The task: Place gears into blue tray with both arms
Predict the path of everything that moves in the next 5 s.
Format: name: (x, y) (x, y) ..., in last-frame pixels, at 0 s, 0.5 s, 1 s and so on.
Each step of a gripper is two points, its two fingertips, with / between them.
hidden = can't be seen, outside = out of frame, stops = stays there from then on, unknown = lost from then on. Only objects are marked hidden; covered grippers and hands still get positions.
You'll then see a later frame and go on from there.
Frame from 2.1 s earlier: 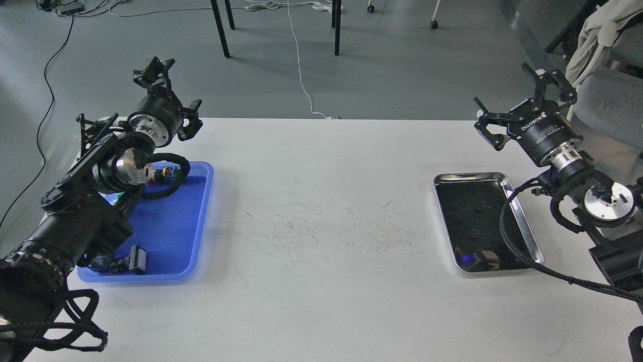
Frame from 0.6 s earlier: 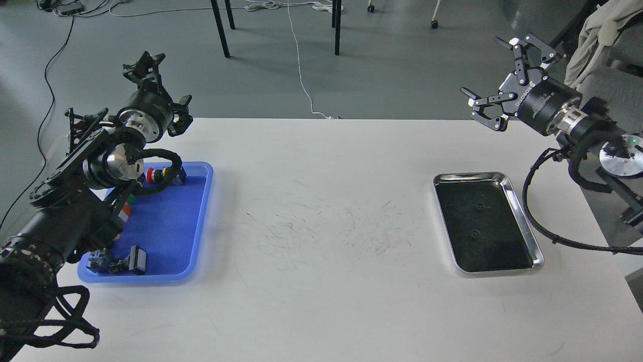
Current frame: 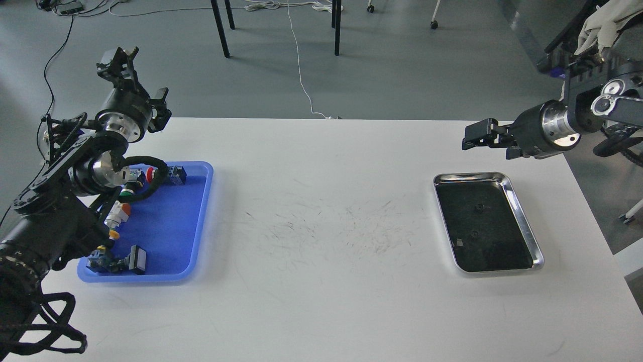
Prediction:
small black gear: (480, 208) (480, 208) (480, 208) (480, 208) (480, 208) (475, 203) (474, 200) (391, 129) (335, 154) (323, 205) (323, 216)
robot's left gripper: (130, 51)/(160, 87) (130, 60)/(160, 95) (130, 63)/(159, 98) (131, 63)/(161, 98) (129, 63)/(159, 98) (126, 62)/(156, 98) (123, 66)/(153, 101) (121, 65)/(151, 100) (111, 63)/(141, 99) (107, 62)/(137, 98) (101, 61)/(132, 97)
robot's right gripper: (466, 146)/(507, 154) (458, 165)/(497, 173) (466, 188)/(506, 192) (472, 201)/(510, 205) (467, 204)/(498, 207) (473, 204)/(486, 204) (480, 203)/(480, 203) (387, 126)/(388, 126) (327, 145)/(328, 145) (323, 203)/(325, 203) (322, 208)/(331, 213)

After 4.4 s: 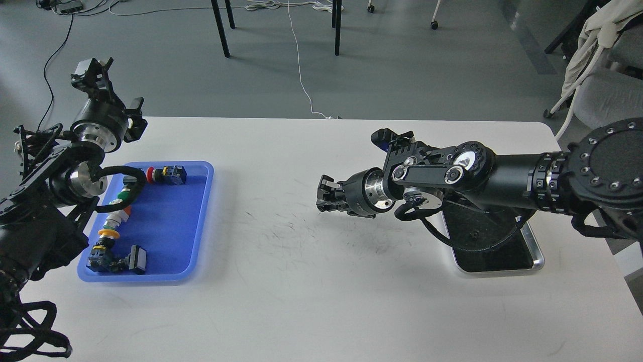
small black gear: (323, 204) (323, 214) (322, 225) (321, 230) (321, 230) (321, 230) (321, 230) (321, 230) (321, 230) (317, 227) (267, 206)
robot's left gripper: (108, 62)/(138, 98) (101, 61)/(132, 97) (99, 61)/(130, 97) (100, 62)/(130, 98) (103, 46)/(133, 84) (204, 77)/(192, 108) (293, 197)/(263, 181) (319, 244)/(293, 217) (335, 242)/(317, 225) (326, 231)/(324, 229) (249, 167)/(247, 166)
robot's right gripper: (323, 200)/(324, 200) (322, 208)/(330, 212) (313, 212)/(334, 224) (307, 165)/(335, 188) (315, 39)/(320, 87) (522, 43)/(477, 77) (527, 91)/(484, 119) (534, 101)/(492, 130) (539, 109)/(498, 137) stops

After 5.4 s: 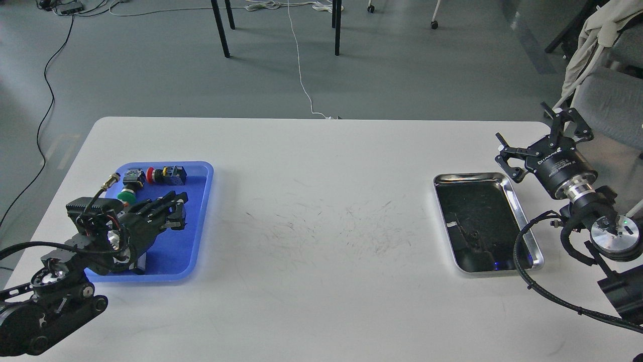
small black gear: (183, 199) (176, 208) (173, 210) (173, 210) (173, 210) (173, 210) hidden hidden hidden hidden hidden
small black gear: (475, 234) (475, 234) (475, 234) (475, 234) (475, 234) (475, 234) (475, 234) (475, 234) (472, 235) (457, 215) (378, 172)
robot's left gripper: (182, 192)/(180, 192) (181, 204)/(171, 204) (176, 192)/(139, 191) (157, 77)/(140, 106) (218, 72)/(225, 114) (238, 83)/(245, 124) (231, 91)/(236, 131) (229, 91)/(234, 131) (228, 90)/(232, 130) (225, 90)/(229, 129) (221, 85)/(226, 125)
robot's right gripper: (541, 106)/(500, 133) (542, 101)/(500, 129) (541, 96)/(499, 125) (509, 67)/(472, 105) (450, 143)/(469, 176) (469, 224)/(508, 228) (461, 222)/(493, 224) (457, 230)/(487, 231) (468, 239)/(479, 239) (470, 217)/(470, 217) (359, 167)/(360, 167)

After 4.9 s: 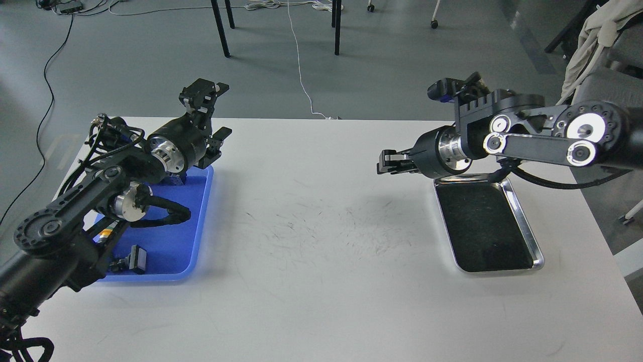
small black gear: (384, 167) (348, 195) (312, 223) (300, 235) (300, 236) (300, 236) (300, 236) hidden (300, 236) (300, 236) (261, 199)
robot's left gripper: (222, 87)/(227, 127) (208, 80)/(213, 121) (195, 70)/(200, 111) (195, 67)/(201, 109) (196, 66)/(201, 108) (180, 73)/(181, 114) (255, 133)/(231, 155) (318, 214)/(285, 194) (320, 241)/(291, 218) (306, 239)/(292, 229) (293, 221)/(292, 220)
robot's right gripper: (386, 168)/(387, 168) (323, 182)/(323, 182) (304, 225)/(306, 226) (288, 235)/(308, 238) (267, 168)/(298, 185) (376, 75)/(366, 114) (556, 120)/(511, 138) (551, 135)/(507, 150) (537, 130)/(493, 148) stops

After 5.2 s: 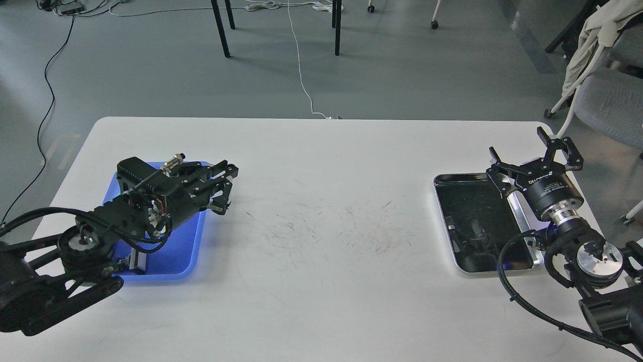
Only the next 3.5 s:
small black gear: (233, 172) (146, 201) (157, 228) stops
robot's left gripper: (253, 178)/(252, 177) (145, 195)/(143, 195) (156, 225)/(154, 225) (172, 230)/(145, 228) (160, 184)/(121, 181) (123, 67)/(119, 105) (147, 94)/(170, 130) (140, 74)/(172, 108)
robot's right gripper: (537, 129)/(494, 147) (537, 129)/(494, 147) (539, 130)/(495, 147) (538, 130)/(495, 147) (539, 127)/(494, 145) (523, 80)/(477, 104) (501, 46)/(458, 78) (508, 71)/(466, 104)

